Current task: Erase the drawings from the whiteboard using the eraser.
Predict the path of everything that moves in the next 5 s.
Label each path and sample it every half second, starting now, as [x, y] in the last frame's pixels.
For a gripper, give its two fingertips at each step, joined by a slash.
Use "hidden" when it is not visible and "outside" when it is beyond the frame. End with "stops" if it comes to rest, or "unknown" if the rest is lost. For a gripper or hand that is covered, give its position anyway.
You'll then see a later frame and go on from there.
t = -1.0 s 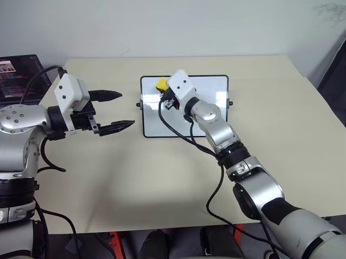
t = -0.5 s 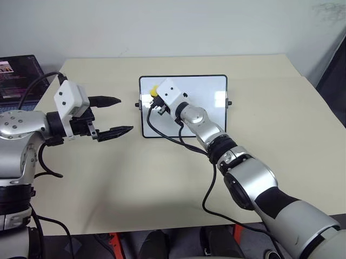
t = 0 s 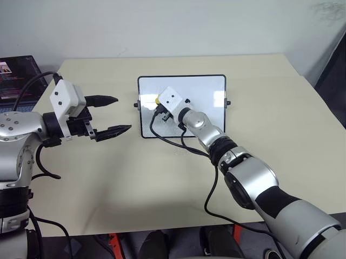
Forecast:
yellow and black eraser: [162, 101] [170, 111] [188, 109] [207, 110] [239, 120] [245, 129] [249, 135] [249, 136] [251, 140] [252, 147] [252, 151]
left gripper: [118, 100]/[131, 126] [118, 100]/[131, 125] [127, 102]/[140, 128] [141, 107]/[152, 133] [167, 119]/[177, 143] [170, 120]/[181, 144] stops
right gripper: [157, 104]/[167, 98] [165, 113]/[175, 108] [184, 112]/[193, 107] [202, 112]/[212, 108] [234, 121]/[244, 117] [240, 130]/[251, 127] [244, 136]/[254, 133] [244, 137]/[255, 134] [246, 140]/[257, 138] [247, 146]/[258, 144] [246, 149]/[259, 148]

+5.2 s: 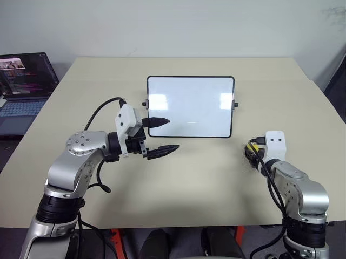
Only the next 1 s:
left gripper: [170, 121]/[180, 146] [158, 126]/[173, 144] [143, 132]/[165, 141]
right gripper: [245, 149]/[261, 148] [249, 150]/[273, 150] [258, 150]/[284, 152]

